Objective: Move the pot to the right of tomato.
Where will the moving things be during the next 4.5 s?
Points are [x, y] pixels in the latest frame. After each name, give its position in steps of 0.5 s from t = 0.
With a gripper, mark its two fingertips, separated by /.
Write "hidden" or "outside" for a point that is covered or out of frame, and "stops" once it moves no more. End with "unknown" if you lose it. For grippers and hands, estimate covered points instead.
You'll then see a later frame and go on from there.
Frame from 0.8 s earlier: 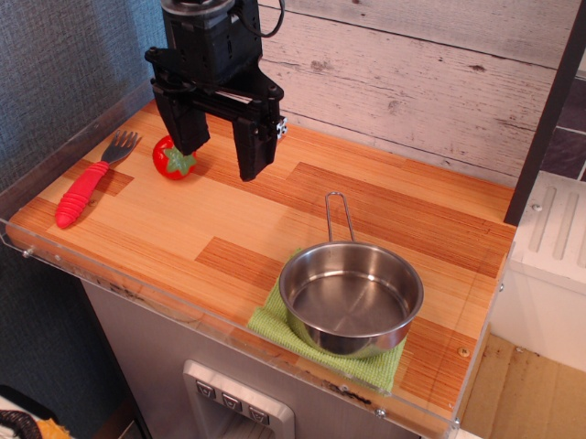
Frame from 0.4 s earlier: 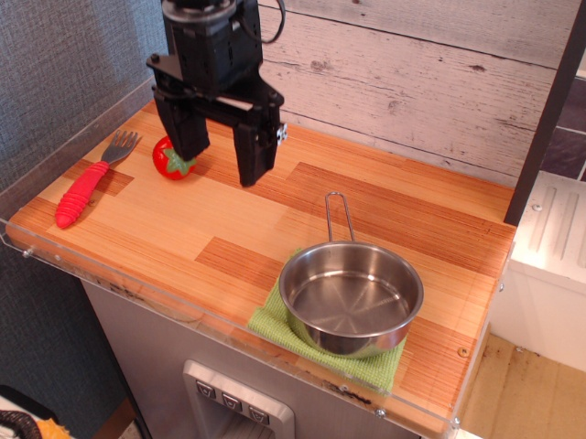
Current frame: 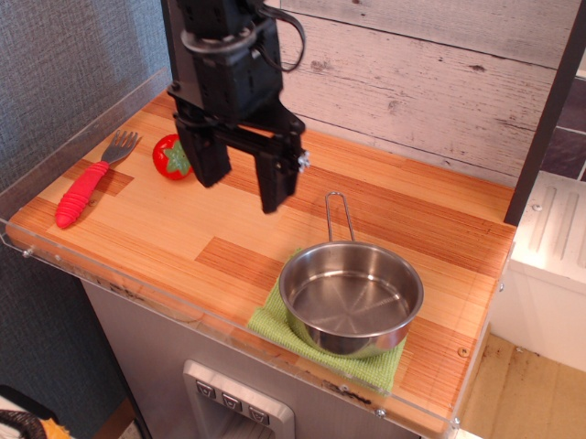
steel pot with wire handle: [351, 296] [354, 300] [357, 304] [360, 307] [357, 266] [320, 204] [282, 187] [276, 187] stops
black robot gripper: [211, 184]/[271, 210] [235, 216]/[281, 237] [259, 248]/[291, 263] [284, 280]/[301, 289] [285, 248]/[299, 261] [253, 197]/[266, 204] [222, 185]/[234, 189] [213, 181]/[232, 186] [188, 158]/[240, 171] [182, 166]/[248, 184]

